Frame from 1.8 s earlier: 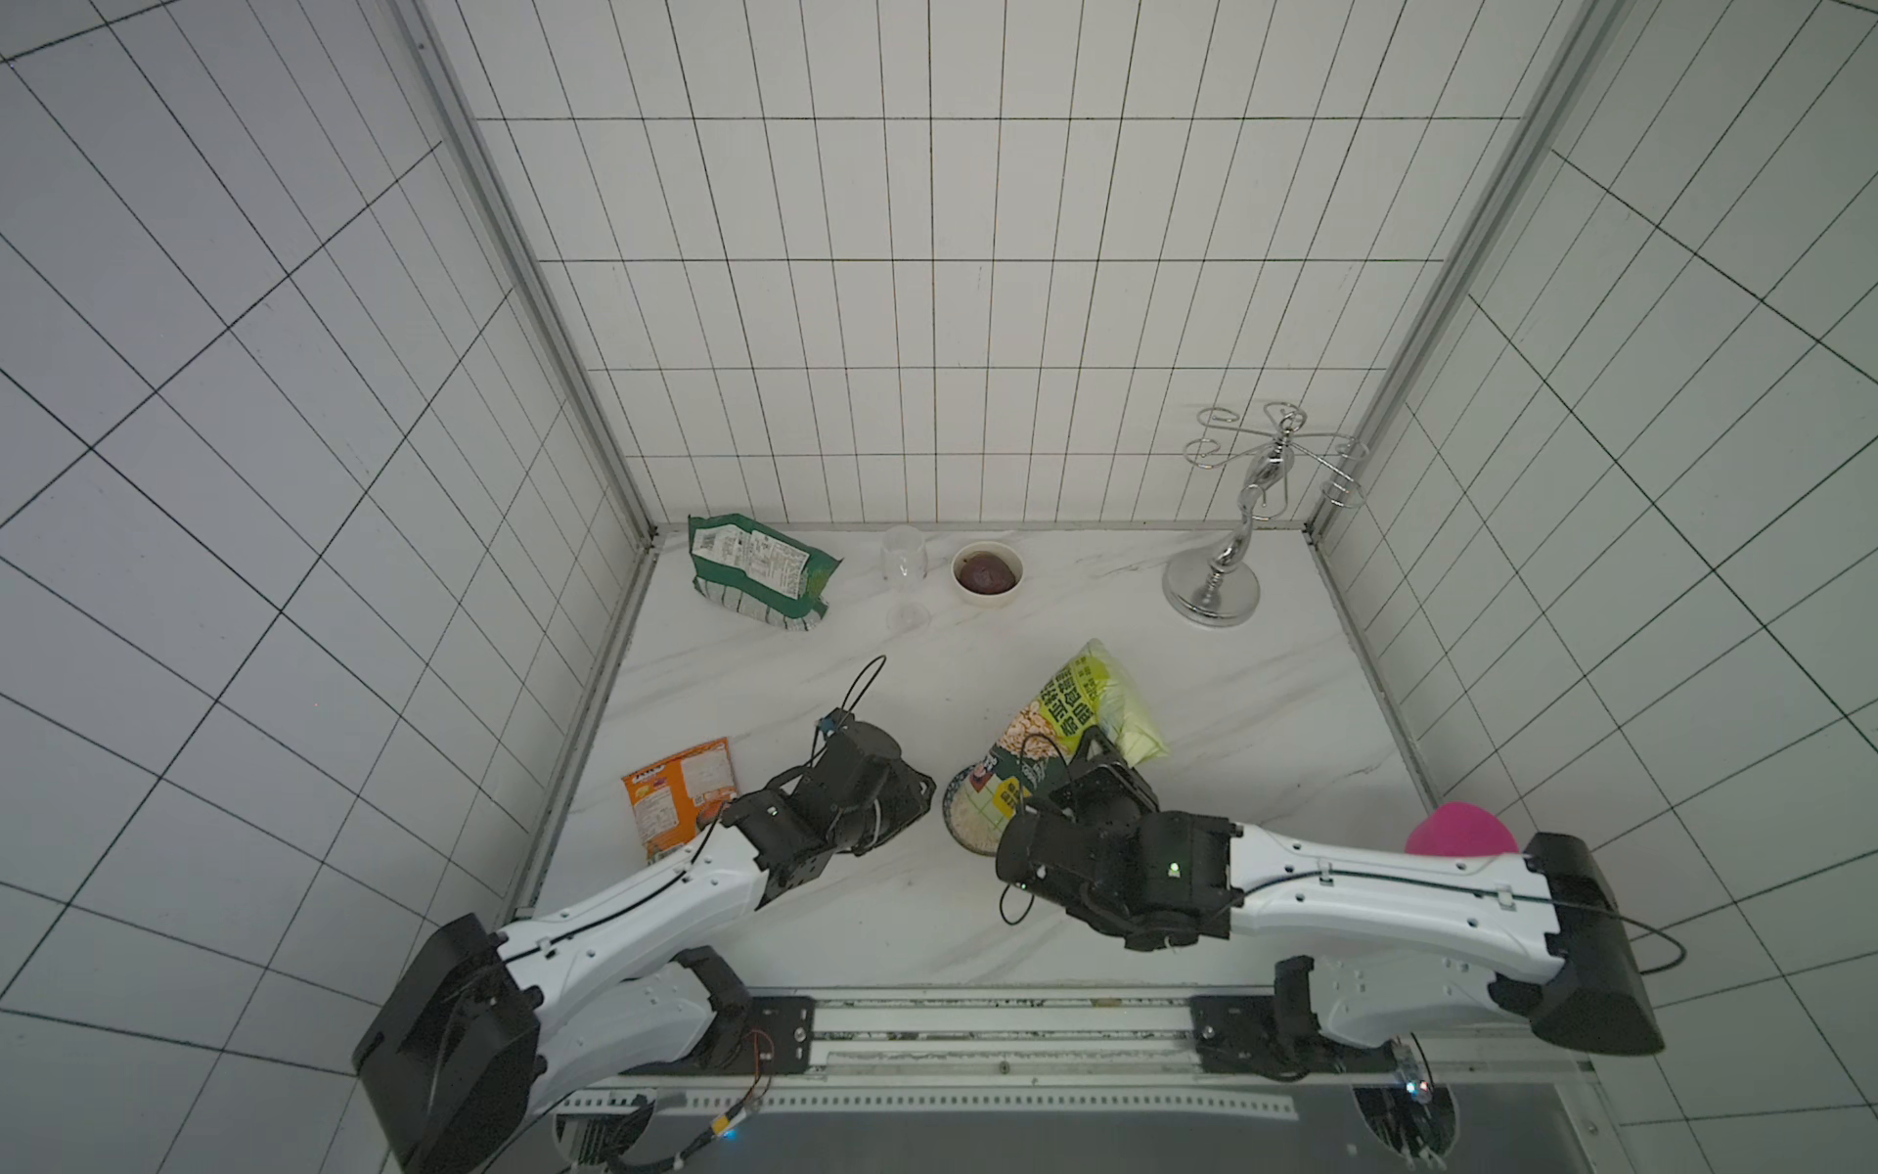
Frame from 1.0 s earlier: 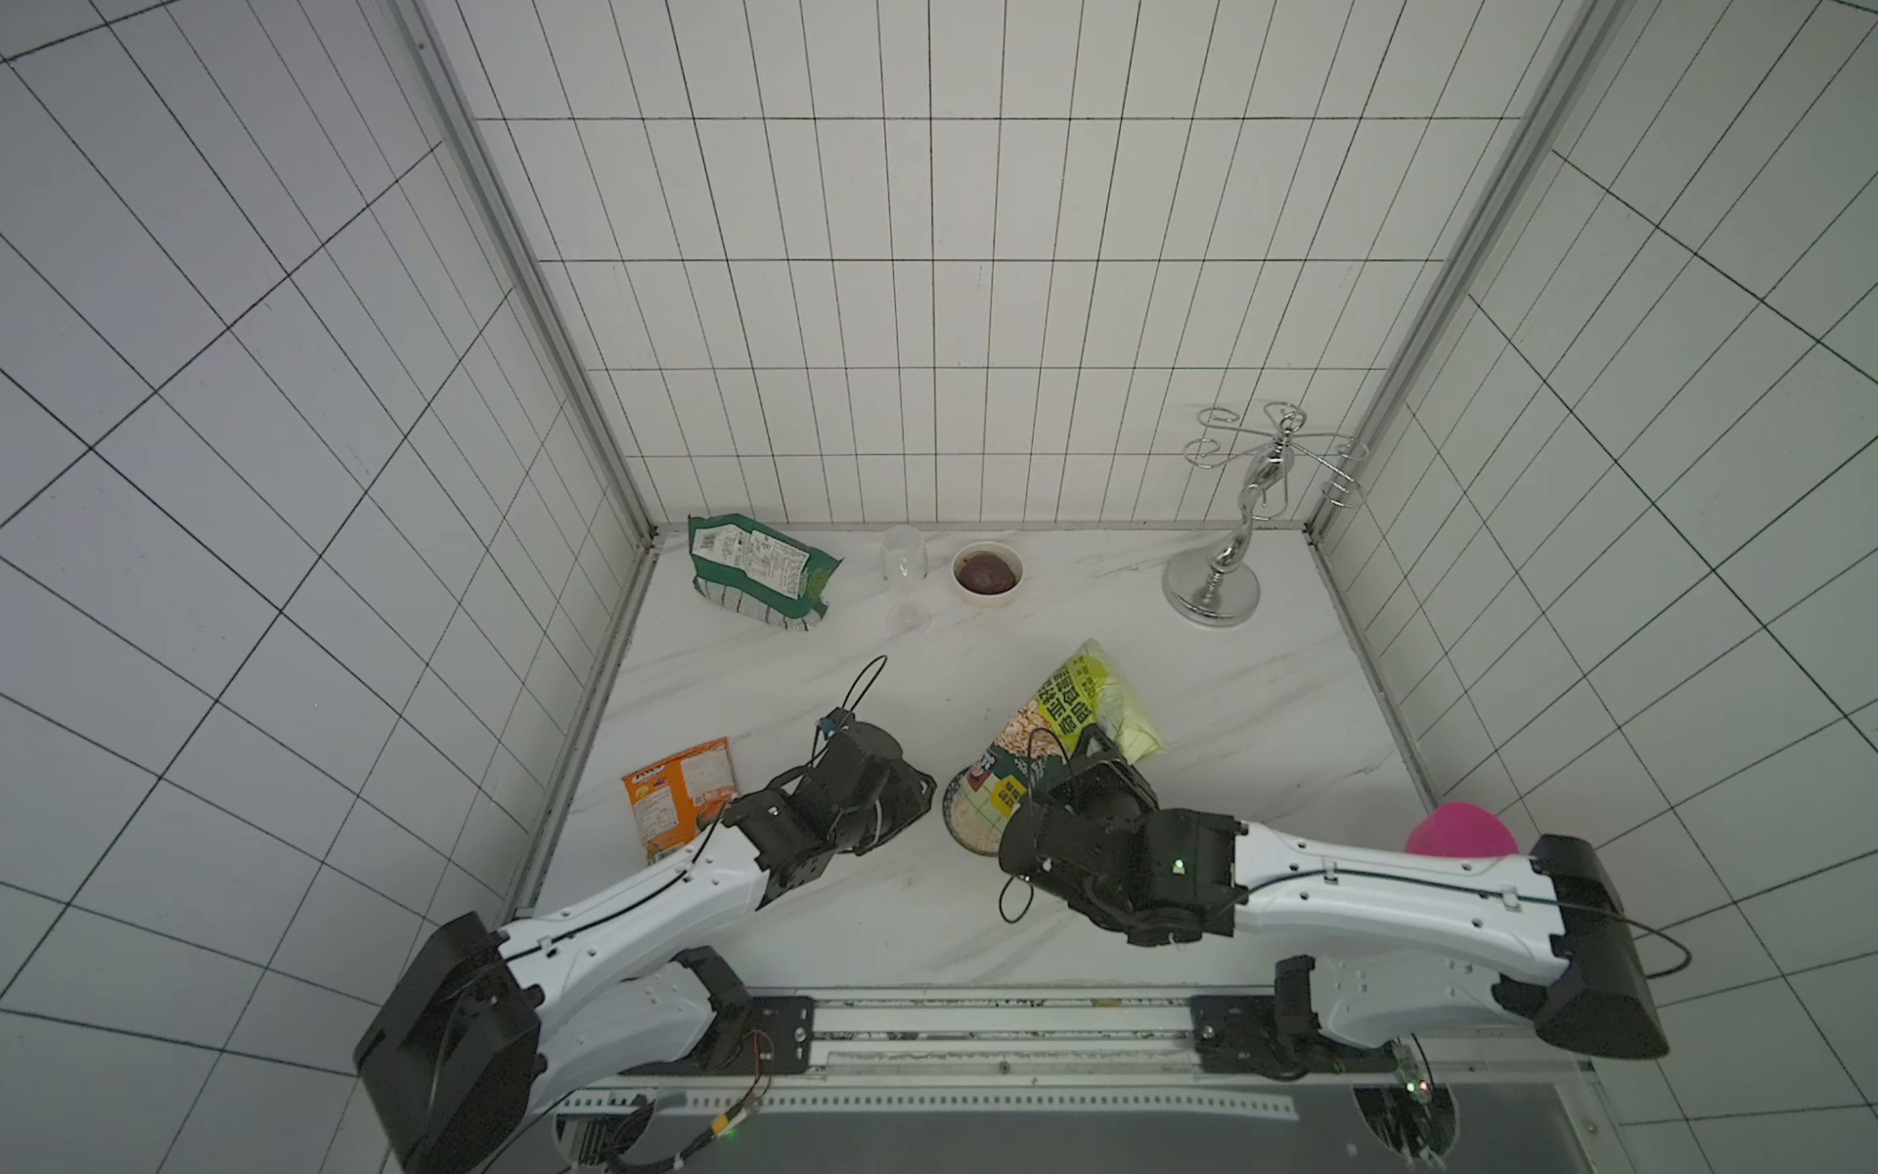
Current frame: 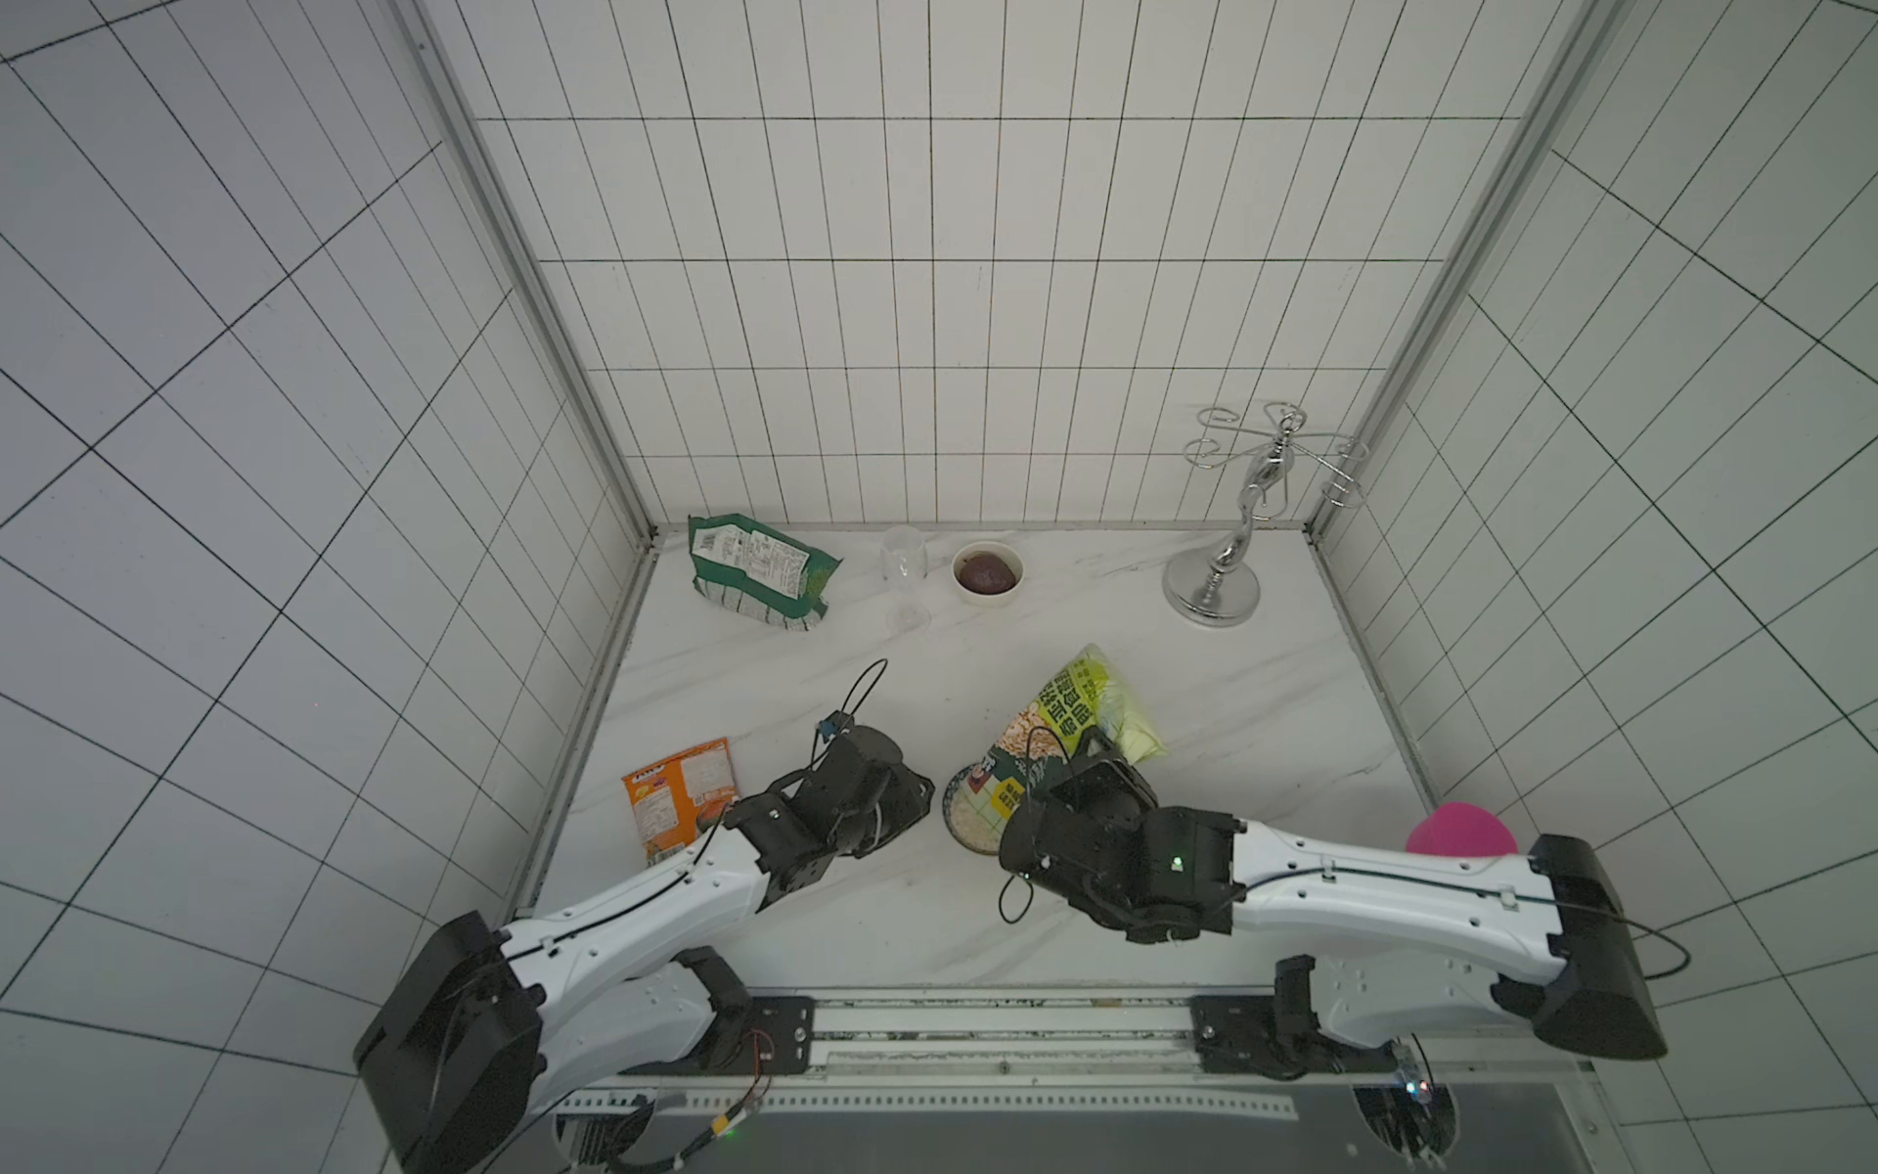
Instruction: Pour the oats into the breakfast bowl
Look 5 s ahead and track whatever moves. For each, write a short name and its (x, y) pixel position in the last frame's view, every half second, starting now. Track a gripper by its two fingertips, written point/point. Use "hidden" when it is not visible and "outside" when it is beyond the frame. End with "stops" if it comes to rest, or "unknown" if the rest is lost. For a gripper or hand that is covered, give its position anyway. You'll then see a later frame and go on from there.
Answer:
light green oats bag: (1068, 734) (1063, 729) (1062, 728) (1072, 726) (1081, 725) (1089, 727) (1089, 731) (1074, 733) (1074, 737) (1091, 754) (1102, 774)
robot's right gripper: (1101, 740)/(1092, 731) (1093, 740)/(1084, 731) (1095, 740)/(1086, 731) (1105, 733)/(1096, 724) (1108, 733)/(1100, 724) (1121, 737)/(1112, 727) (1121, 740)/(1113, 731) (1107, 742)/(1099, 733) (1107, 736)/(1100, 726) (1135, 754)/(1131, 741) (1151, 776)/(1151, 763)

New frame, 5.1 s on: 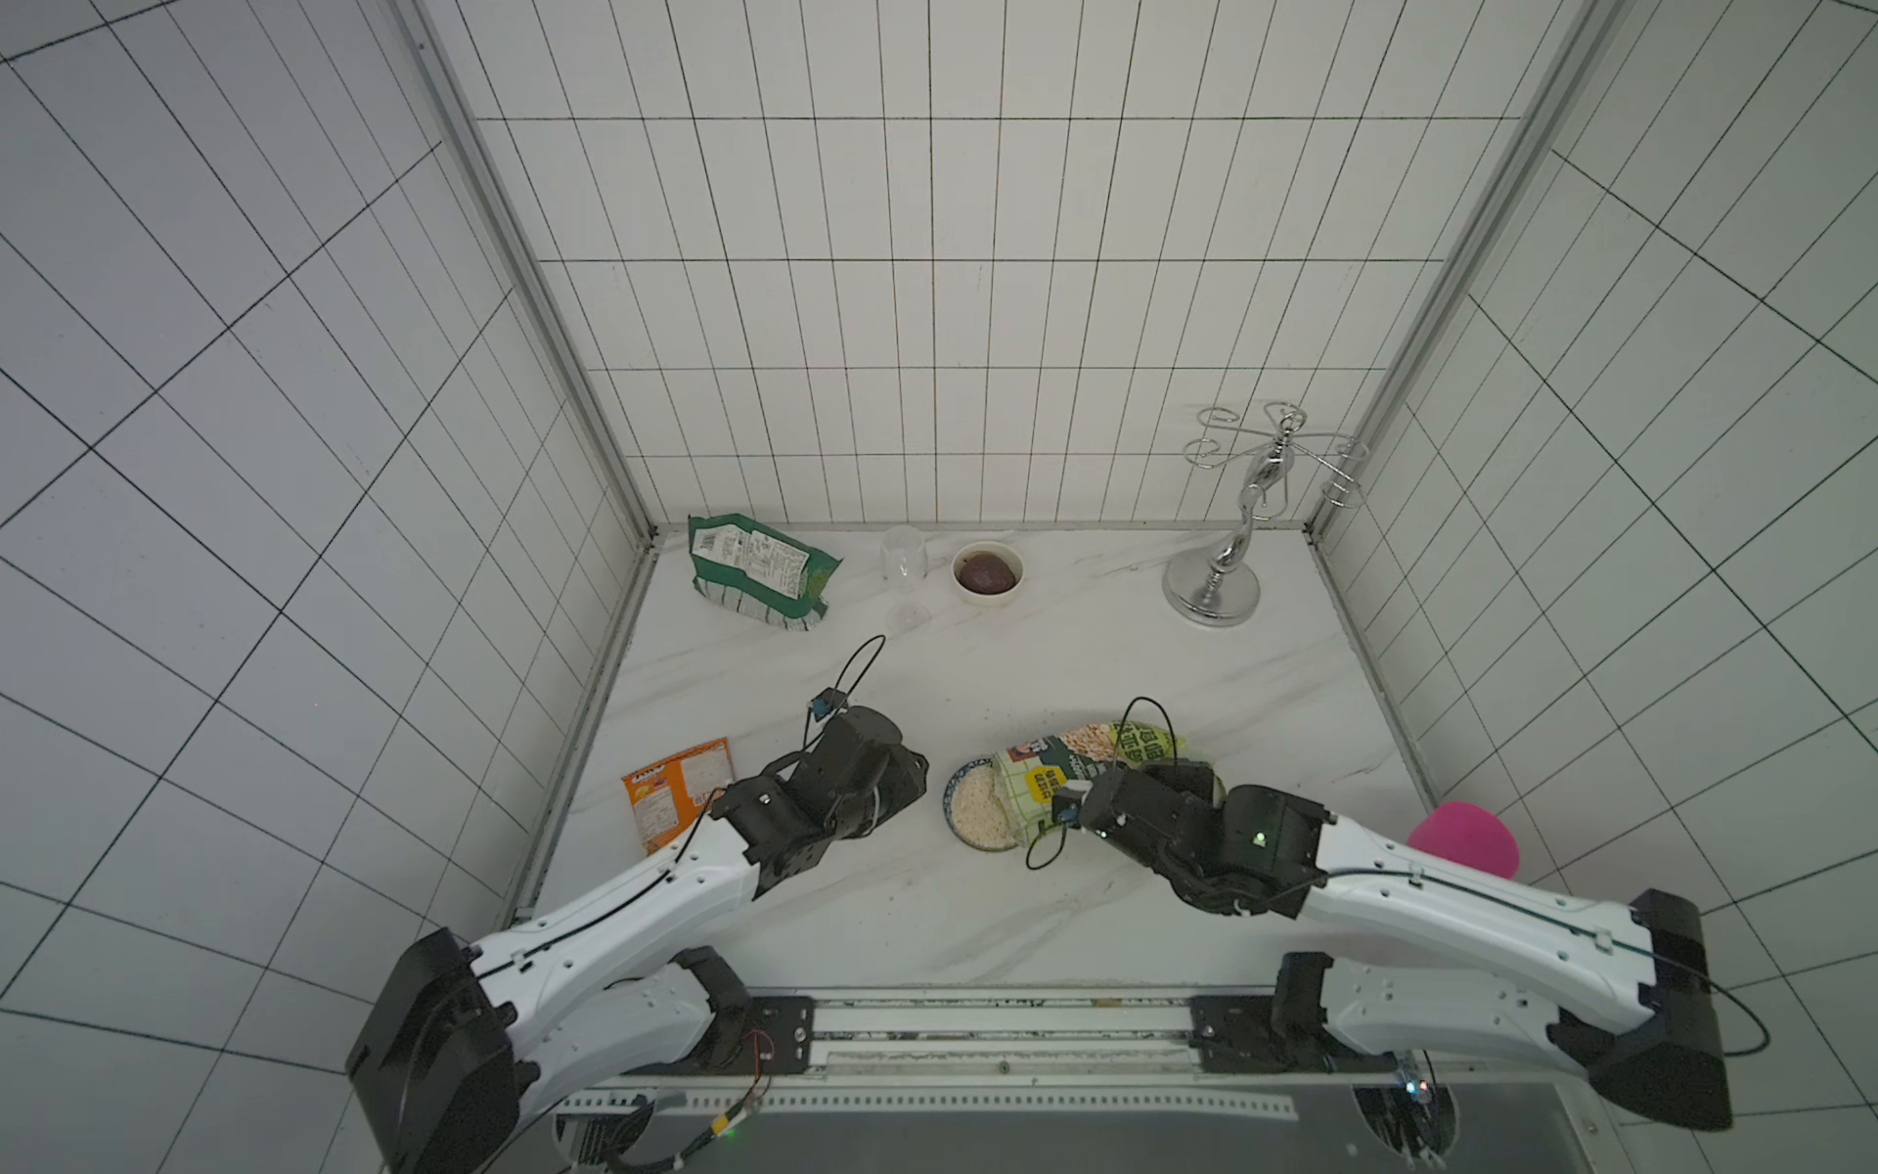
light green oats bag: (1103, 778) (1100, 775) (1116, 694) (1114, 667) (1118, 683) stops
robot's left gripper: (905, 777)/(924, 764) (878, 765)/(898, 751) (873, 760)/(892, 746) (870, 771)/(894, 755) (858, 769)/(889, 748) (860, 770)/(901, 746) stops
robot's right gripper: (1154, 783)/(1154, 770) (1161, 792)/(1166, 779) (1169, 739)/(1182, 734) (1125, 712)/(1145, 709) (1123, 726)/(1189, 718) (1121, 696)/(1191, 678) (1156, 677)/(1157, 677) (1148, 673)/(1149, 673) (1129, 665)/(1148, 661) (1122, 652)/(1151, 646) (1126, 637)/(1130, 636)

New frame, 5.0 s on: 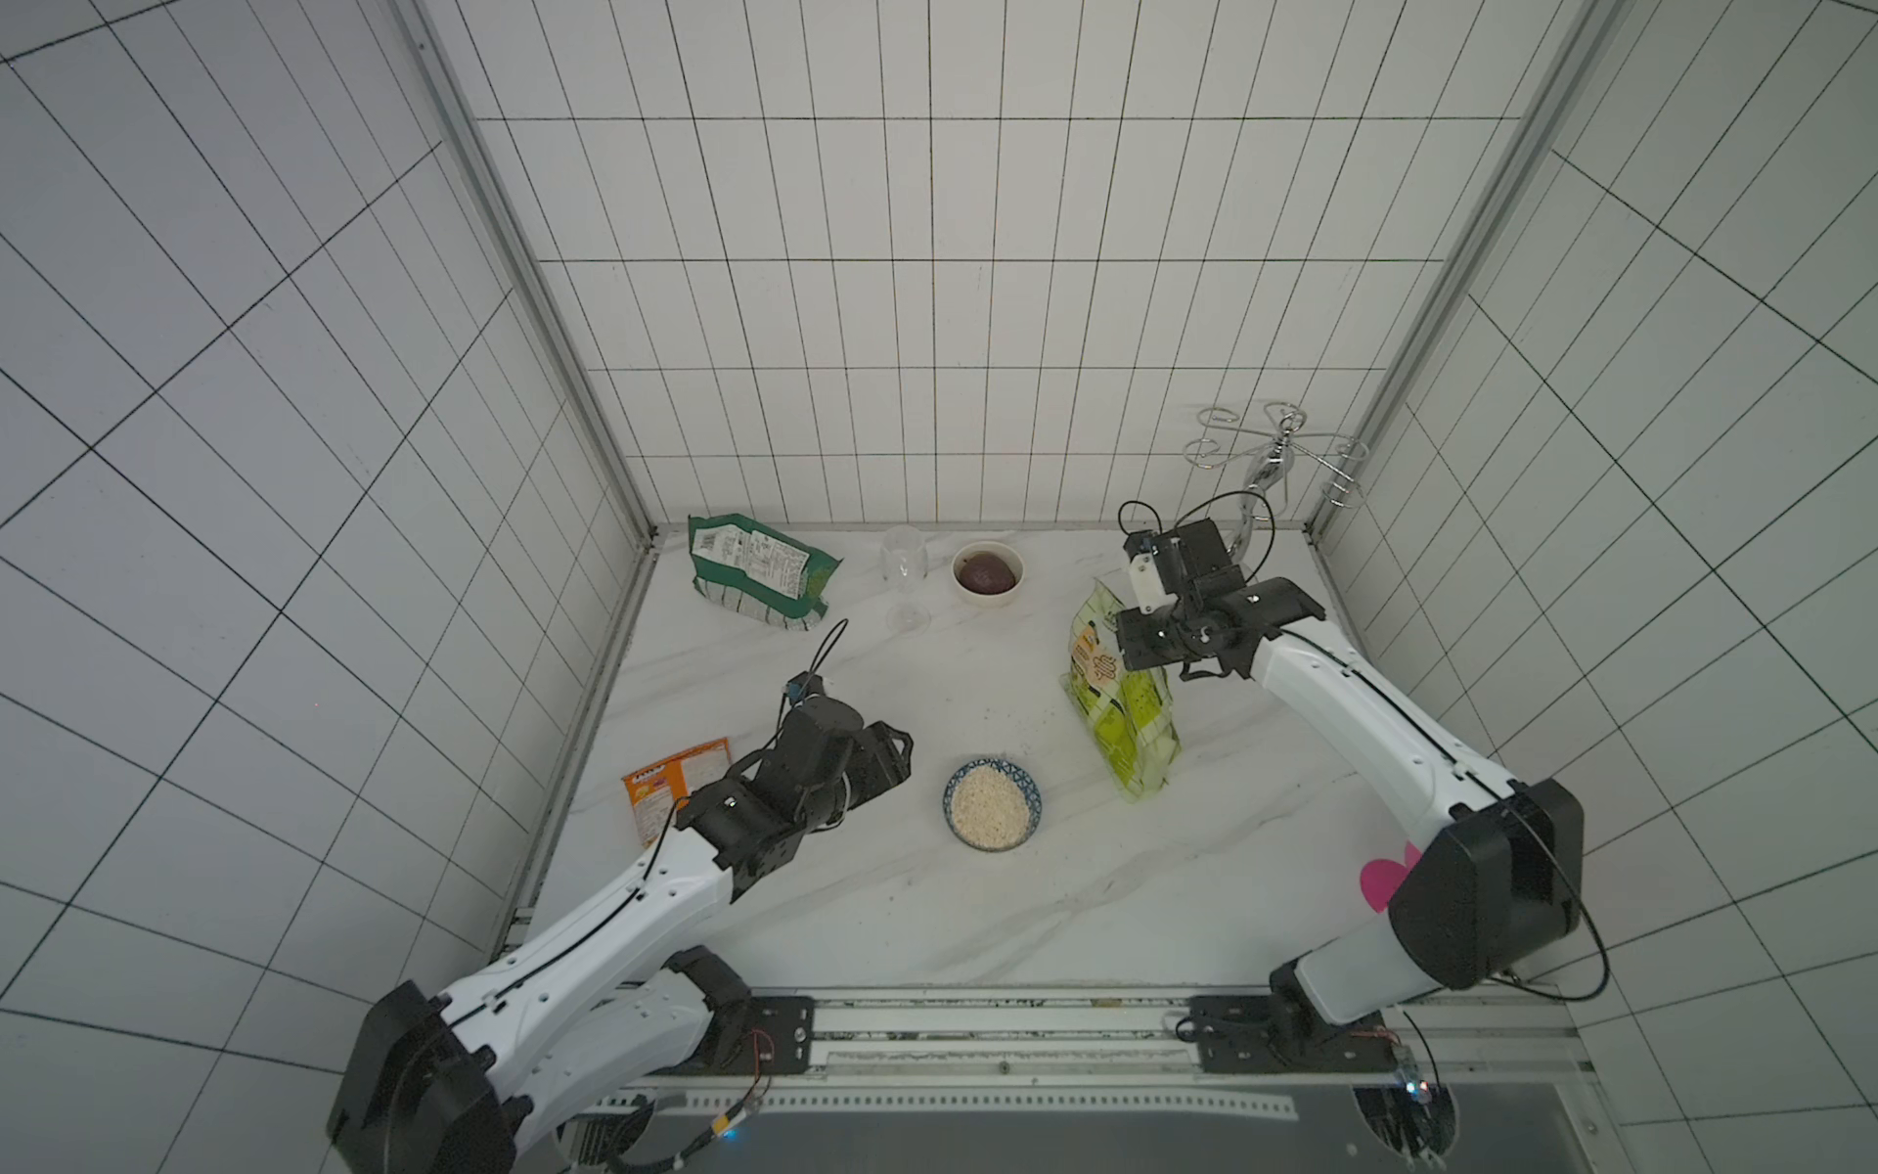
robot's left gripper: (867, 765)/(908, 741) (866, 765)/(908, 741) (866, 764)/(907, 741) (866, 764)/(907, 741) (865, 764)/(907, 741) (858, 756)/(903, 733) (832, 735)/(898, 711) (820, 728)/(888, 705) (810, 725)/(878, 701) (805, 722)/(874, 698) (793, 712)/(860, 685)
robot's right gripper: (1126, 637)/(1130, 636) (1122, 612)/(1123, 611) (1117, 625)/(1155, 617) (1135, 637)/(1138, 636) (1143, 658)/(1144, 658) (1141, 677)/(1173, 669) (1125, 681)/(1181, 667) (1132, 642)/(1132, 642) (1124, 633)/(1125, 633) (1120, 638)/(1144, 633) (1140, 647)/(1140, 647)

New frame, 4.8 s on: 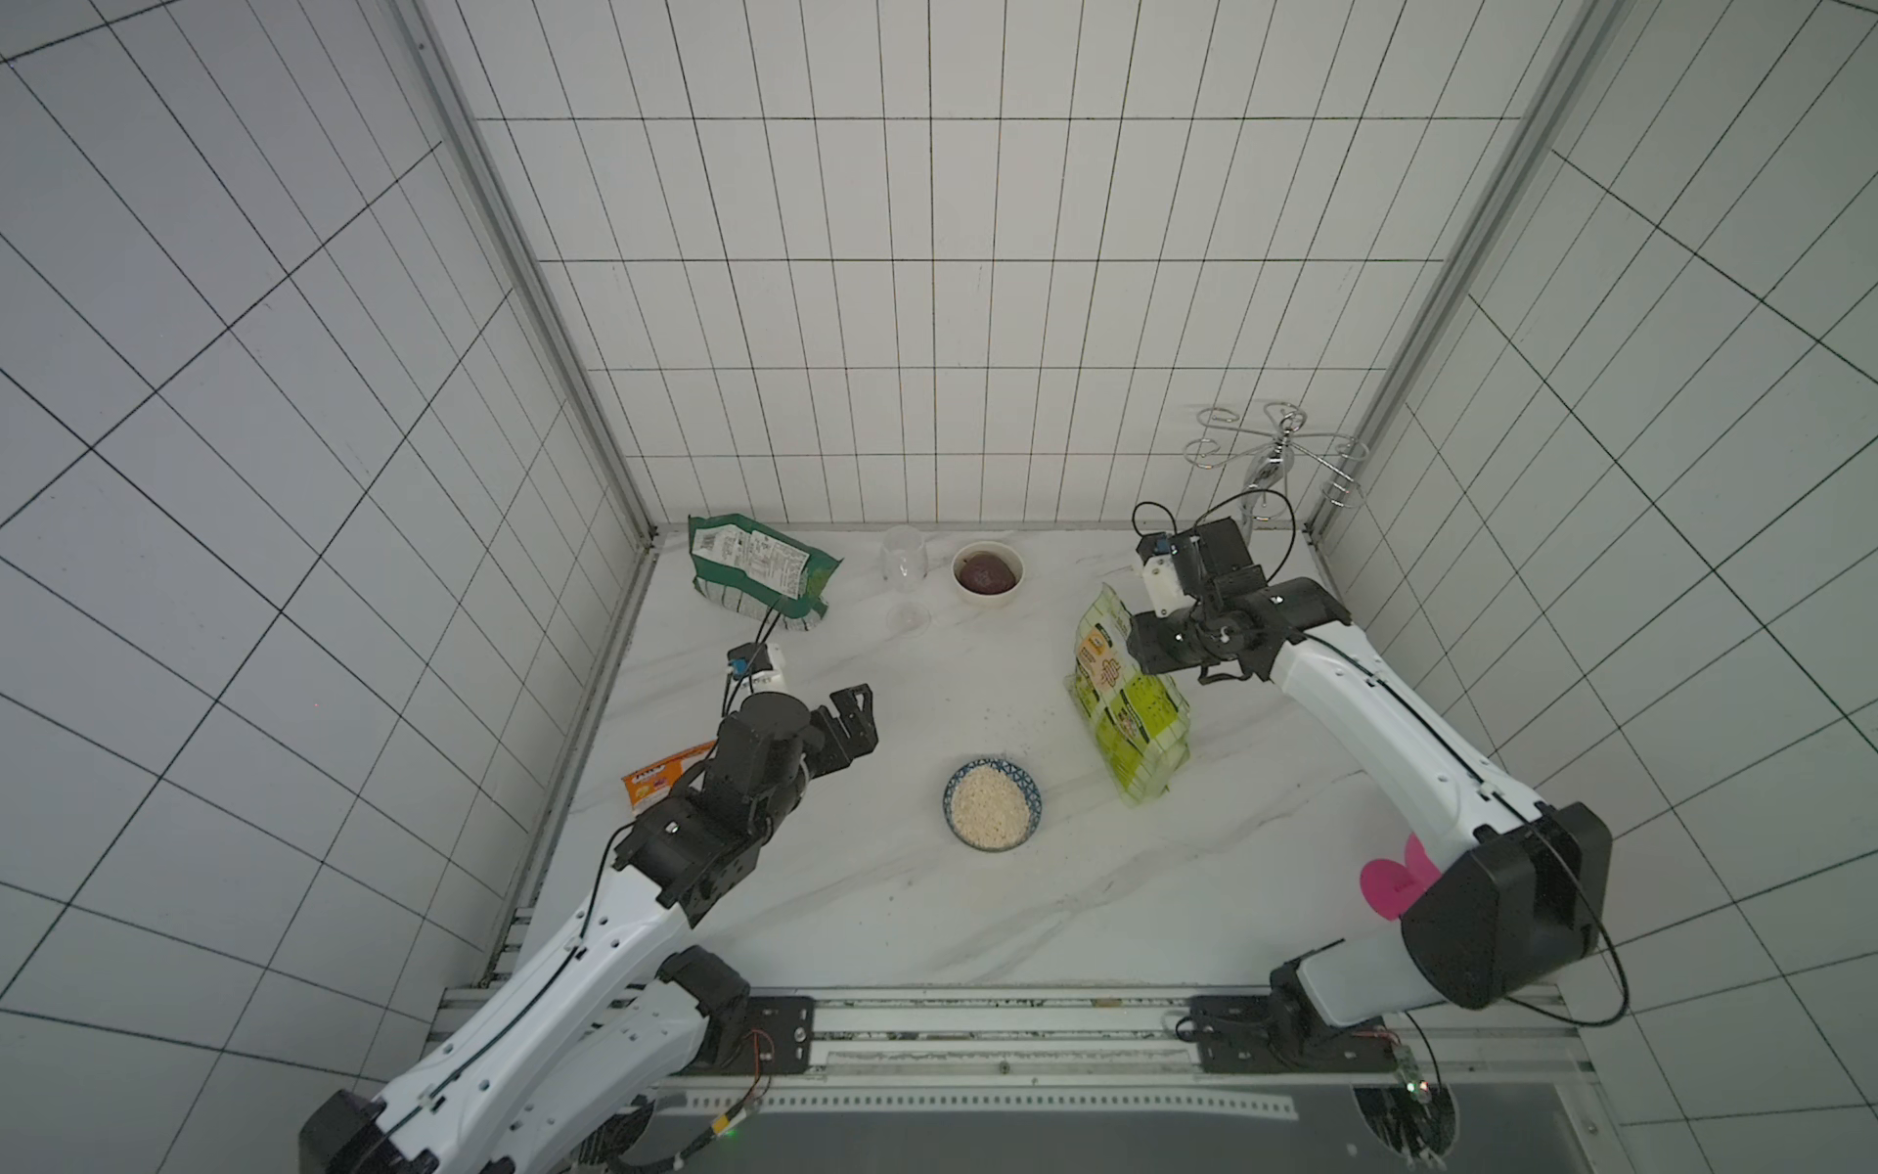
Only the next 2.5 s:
robot's left gripper: (797, 718)/(865, 691) (787, 708)/(855, 681) (781, 702)/(850, 675) (740, 678)/(813, 653) (675, 696)/(746, 668) (688, 677)/(757, 656)
robot's right gripper: (1129, 645)/(1150, 641) (1133, 653)/(1151, 650) (1145, 671)/(1151, 669) (1215, 638)/(1301, 641) (1288, 694)/(1367, 722) (1251, 681)/(1324, 702)

